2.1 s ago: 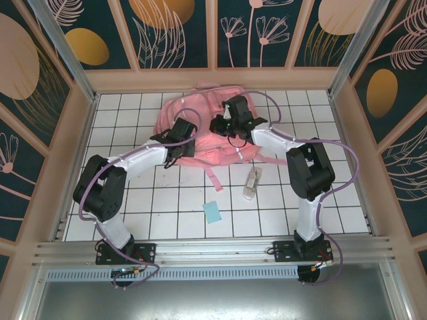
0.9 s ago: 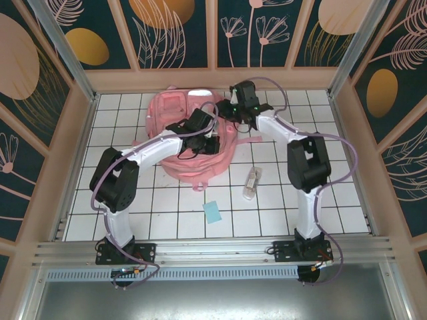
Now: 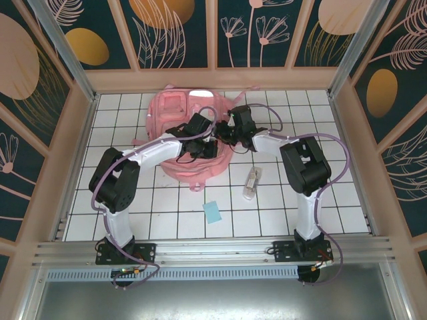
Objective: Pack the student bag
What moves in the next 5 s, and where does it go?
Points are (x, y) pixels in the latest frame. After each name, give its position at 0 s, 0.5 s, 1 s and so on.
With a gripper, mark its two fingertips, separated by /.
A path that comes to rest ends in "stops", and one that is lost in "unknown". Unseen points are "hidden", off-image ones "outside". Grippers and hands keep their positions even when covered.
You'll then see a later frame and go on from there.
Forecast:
pink backpack: (191, 135) (197, 133) (203, 128) (211, 126) (211, 123) (209, 123) stops
robot's left gripper: (214, 154)/(214, 154) (197, 154)/(197, 154) (182, 148)/(183, 148) (225, 144)/(225, 144) (230, 144)/(230, 144) (205, 145)/(206, 145) (180, 138)/(193, 137) (212, 118)/(225, 123) (218, 133)/(228, 139) (223, 131)/(223, 131) (217, 121)/(217, 121)
robot's right gripper: (211, 132)/(215, 135) (222, 128)/(222, 128) (226, 116)/(226, 117) (235, 110)/(245, 116) (235, 126)/(241, 131) (233, 131)/(233, 132) (230, 124)/(239, 131) (262, 134)/(274, 144) (268, 146)/(280, 156) (266, 149)/(278, 159) (258, 154)/(271, 164)

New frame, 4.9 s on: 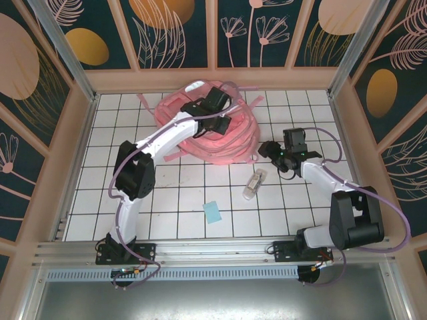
clear plastic stapler: (255, 184) (255, 184) (254, 185) (250, 155) (232, 125) (221, 124) (216, 123) (214, 121) stops
light blue sticky note pad: (212, 212) (212, 212) (212, 212) (212, 212) (212, 212) (212, 212) (212, 212) (212, 212) (212, 212) (213, 213) (223, 174)
robot's left gripper: (220, 123)/(220, 123) (210, 114)/(210, 114) (211, 113)/(211, 113) (213, 113)/(214, 113) (214, 115)/(215, 115) (213, 113)/(213, 113) (213, 113)/(213, 113) (212, 109)/(212, 109) stops
robot's right gripper: (262, 151)/(274, 160) (245, 176)/(265, 184) (252, 181)/(262, 185) (249, 151)/(258, 154) (229, 113)/(238, 118) (224, 113)/(229, 118) (223, 114)/(229, 120) (209, 170)/(224, 170) (201, 215)/(218, 205) (207, 211)/(215, 207) (218, 171)/(225, 171)

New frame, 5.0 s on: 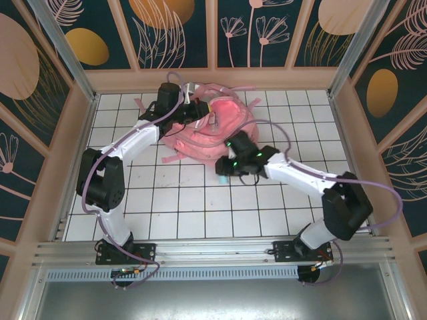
pink backpack: (209, 125) (209, 125) (209, 125) (209, 126) (209, 126) (208, 126) (207, 126) (210, 126) (218, 126) stops
light blue sticky note pad: (223, 174) (231, 121) (218, 119) hidden hidden hidden hidden hidden hidden hidden hidden
robot's left gripper: (209, 108)/(209, 108) (209, 110)/(209, 110) (208, 110)/(209, 109) (209, 110)/(209, 109) (208, 111)/(209, 111) (205, 109)/(213, 103) (178, 119)/(187, 111) (172, 134)/(179, 128) (199, 147)/(202, 143) (205, 148)/(210, 143) (205, 148)/(209, 143)
robot's right gripper: (218, 170)/(225, 170) (231, 114)/(236, 118) (215, 107)/(224, 116) (226, 110)/(232, 114) (211, 116)/(213, 117) (218, 122)/(225, 125) (203, 139)/(213, 142) (211, 139)/(222, 144) (229, 131)/(240, 137) (226, 144)/(240, 149) (224, 152)/(234, 155)

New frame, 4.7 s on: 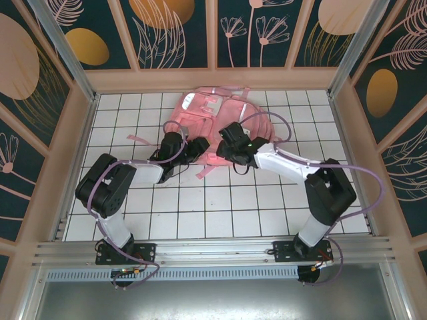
pink backpack: (221, 127) (221, 126) (221, 126) (221, 125) (221, 125) (219, 126) (210, 126) (207, 127) (205, 126) (203, 125) (201, 125)
robot's left gripper: (205, 148)/(210, 143) (205, 148)/(209, 143) (205, 148)/(209, 143) (200, 149)/(204, 143) (180, 136)/(185, 130) (175, 131)/(183, 122) (191, 143)/(194, 137) (195, 143)/(195, 142) (189, 139)/(189, 139) (179, 135)/(179, 134) (177, 135)/(177, 135)
robot's right gripper: (223, 150)/(234, 154) (223, 148)/(232, 151) (222, 147)/(230, 150) (231, 149)/(231, 149) (250, 148)/(250, 148) (221, 152)/(221, 152) (196, 151)/(196, 151) (227, 150)/(227, 150) (258, 134)/(259, 134) (242, 143)/(246, 143) (228, 140)/(235, 138)

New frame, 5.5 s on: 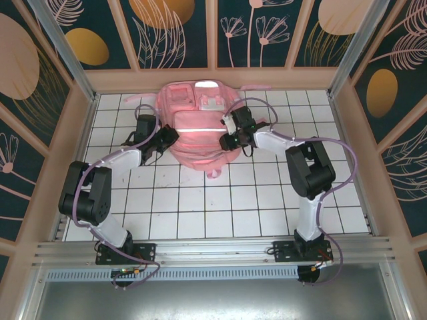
pink backpack: (201, 125) (199, 125) (199, 125) (203, 124) (208, 124) (210, 125) (212, 126) (214, 126) (217, 125) stops
robot's left gripper: (176, 135)/(176, 135) (173, 133)/(173, 133) (172, 133)/(172, 132) (173, 129)/(174, 129) (162, 128)/(172, 118) (176, 141)/(183, 130) (179, 139)/(185, 127) (186, 140)/(188, 136) (188, 135)/(189, 134) (178, 132)/(188, 121) (116, 140)/(138, 130)
robot's right gripper: (223, 144)/(229, 141) (222, 149)/(227, 146) (225, 148)/(226, 148) (228, 145)/(228, 145) (217, 154)/(217, 154) (213, 159)/(218, 158) (213, 155)/(213, 155) (212, 152)/(212, 152) (231, 152)/(232, 152) (248, 133)/(261, 132) (295, 147)/(309, 151)

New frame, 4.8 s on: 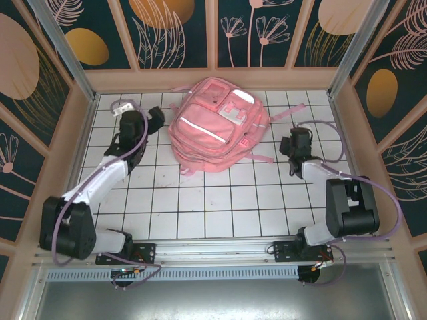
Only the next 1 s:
robot's left gripper: (136, 122)/(156, 111) (109, 151)/(132, 142) (107, 154)/(130, 146)
robot's right gripper: (287, 140)/(301, 143) (292, 145)/(314, 151) (294, 143)/(316, 148)

